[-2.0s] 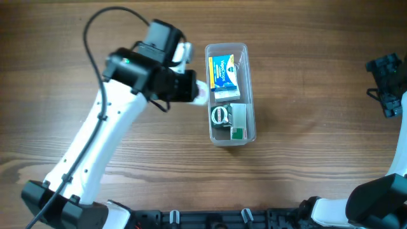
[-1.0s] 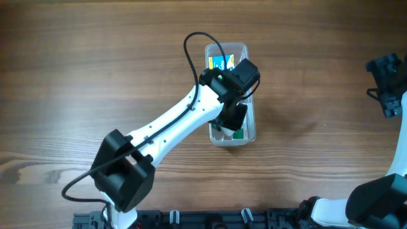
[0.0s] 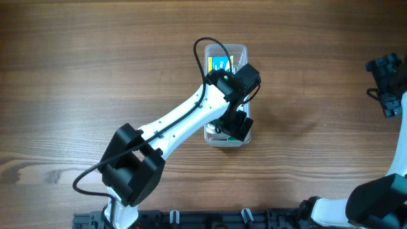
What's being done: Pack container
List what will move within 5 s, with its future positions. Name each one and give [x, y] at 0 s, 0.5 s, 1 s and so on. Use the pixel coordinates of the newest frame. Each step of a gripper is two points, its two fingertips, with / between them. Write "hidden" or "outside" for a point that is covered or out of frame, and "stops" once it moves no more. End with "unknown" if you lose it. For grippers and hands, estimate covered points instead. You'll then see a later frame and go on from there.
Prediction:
robot's left gripper: [212, 123]/[240, 137] [213, 112]/[243, 125] [187, 117]/[218, 126] [200, 127]/[228, 128] [206, 125]/[227, 126] [209, 126]/[225, 126] [206, 129]/[223, 129] [209, 129]/[220, 129] [209, 129]/[218, 129] [205, 126]/[218, 126] [168, 88]/[204, 85]

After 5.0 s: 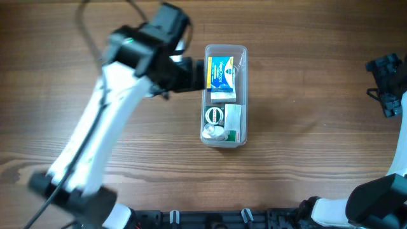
robot's left gripper: [168, 88]/[204, 85] [97, 134]/[136, 136] [116, 130]/[154, 131] [114, 121]/[145, 121] [109, 122]/[140, 121] [115, 120]/[148, 125] stops
robot's right gripper: [373, 71]/[386, 104] [374, 71]/[386, 103] [374, 71]/[386, 103] [374, 71]/[386, 103] [374, 71]/[386, 103] [374, 71]/[386, 103] [374, 71]/[386, 103] [378, 56]/[393, 92] [376, 113]/[395, 142] [303, 107]/[325, 112] [281, 120]/[313, 114]

